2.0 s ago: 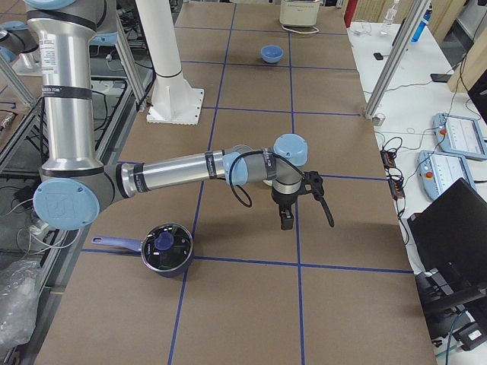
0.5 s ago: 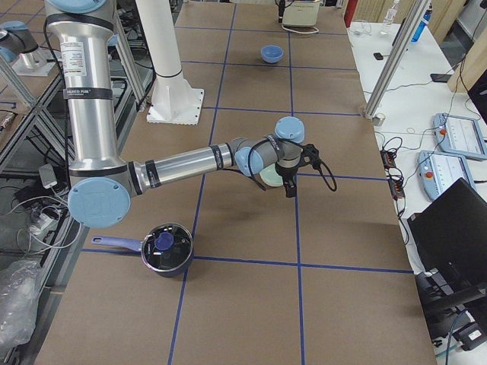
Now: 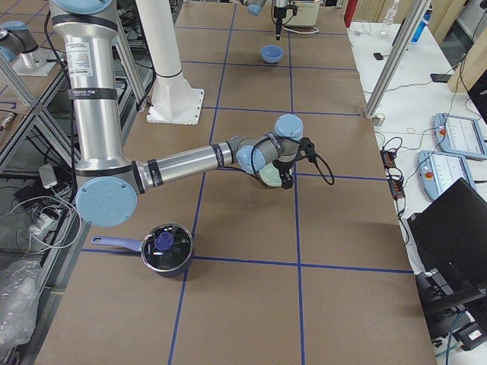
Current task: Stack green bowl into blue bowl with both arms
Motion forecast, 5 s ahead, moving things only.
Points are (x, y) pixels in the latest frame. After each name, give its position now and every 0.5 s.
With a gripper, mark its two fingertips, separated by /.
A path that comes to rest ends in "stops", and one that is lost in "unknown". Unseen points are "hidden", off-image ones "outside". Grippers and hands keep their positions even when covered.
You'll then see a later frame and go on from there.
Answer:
blue bowl: (272, 54) (272, 54) (272, 54) (272, 54) (272, 54) (272, 54) (274, 55) (272, 69) (270, 82) (268, 96) (268, 99)
robot's left gripper: (277, 35)/(276, 40) (275, 39)/(274, 44) (272, 43)/(271, 48) (271, 45)/(270, 50) (271, 47)/(271, 51) (271, 50)/(271, 50) (273, 50)/(273, 50) (278, 53)/(278, 54) (275, 73)/(275, 73) (266, 91)/(266, 91) (261, 101)/(262, 102)
robot's right gripper: (276, 166)/(284, 186) (271, 174)/(279, 192) (269, 180)/(277, 197) (268, 179)/(275, 194) (273, 177)/(279, 191) (275, 183)/(278, 189) (277, 184)/(278, 185) (286, 174)/(287, 175) (293, 150)/(294, 151) (288, 126)/(288, 127) (285, 109)/(285, 110)

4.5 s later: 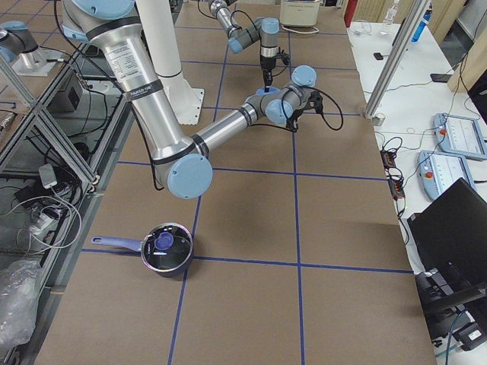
blue bowl: (268, 96) (268, 99) (267, 103) stops
green bowl: hidden hidden hidden (274, 90) (272, 90) (270, 93) (266, 98) (266, 101) stops
robot's left gripper: (266, 90)/(266, 90) (261, 101)/(262, 102) (262, 101)/(263, 101) (266, 98)/(266, 99) (273, 79)/(275, 85) (277, 70)/(278, 75) (279, 66)/(281, 71) stops
robot's right gripper: (288, 127)/(288, 128) (285, 109)/(285, 110) (282, 101)/(282, 102) (279, 98)/(279, 99) (277, 98)/(278, 99) (275, 102)/(275, 103) (270, 105)/(271, 106) stops

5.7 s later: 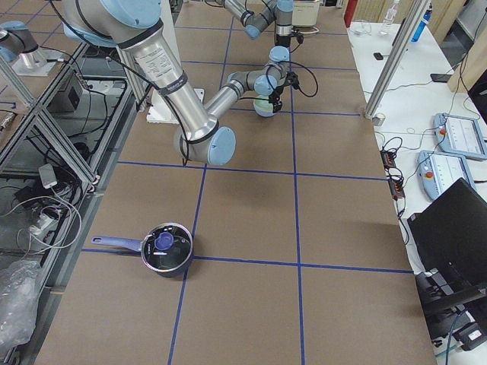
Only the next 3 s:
robot's left gripper: (280, 66)/(281, 71) (285, 56)/(286, 61) (292, 37)/(290, 42) (287, 22)/(284, 27) (277, 11)/(275, 16) (273, 5)/(271, 10) outside/(269, 4)
robot's right gripper: (271, 102)/(275, 111) (284, 102)/(289, 117) (305, 118)/(309, 134) (311, 149)/(315, 166) (307, 178)/(312, 197) (290, 205)/(293, 227) (277, 222)/(279, 247)

